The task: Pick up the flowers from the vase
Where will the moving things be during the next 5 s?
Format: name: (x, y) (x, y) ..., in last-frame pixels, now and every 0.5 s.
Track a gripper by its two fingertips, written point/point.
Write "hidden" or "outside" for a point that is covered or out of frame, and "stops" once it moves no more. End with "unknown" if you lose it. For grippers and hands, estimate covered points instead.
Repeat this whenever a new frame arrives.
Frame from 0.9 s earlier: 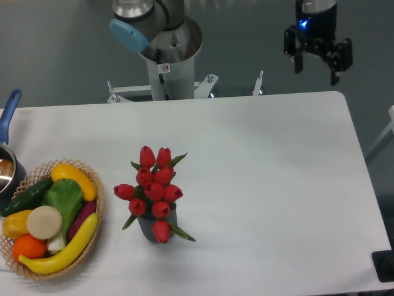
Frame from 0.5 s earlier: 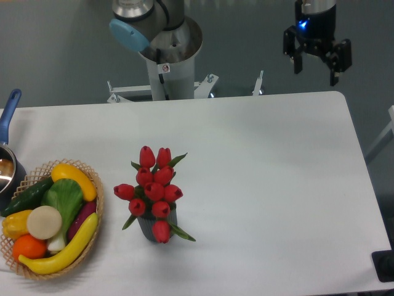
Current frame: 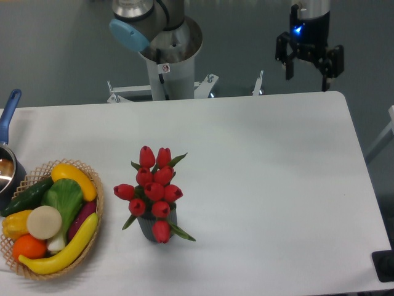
bouquet of red tulips: (154, 192) (154, 192) (154, 192) (154, 192) (154, 192) (154, 192) (154, 192) (154, 192) (156, 198) (155, 198) (157, 184)
gripper: (323, 90)/(289, 79) (308, 105)/(272, 95) (267, 130)/(235, 115) (232, 151)/(203, 131) (195, 178)/(169, 153) (181, 193)/(155, 164) (180, 209)/(155, 179) (170, 215)/(147, 186) (162, 213)/(149, 196) (159, 210)/(150, 198) (151, 197)/(141, 186)

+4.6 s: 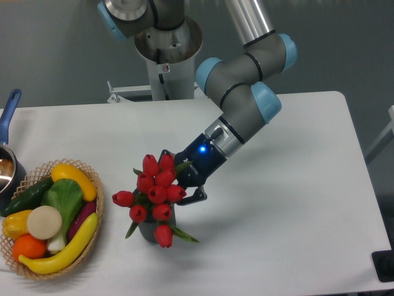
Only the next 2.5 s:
bouquet of red tulips: (155, 198) (157, 183) (160, 168) (170, 151) (186, 133) (264, 125)
gripper: (158, 209)/(150, 198) (150, 195)/(140, 184) (153, 181)/(141, 169) (168, 172)/(154, 160) (171, 155)/(156, 142) (244, 147)/(226, 138)

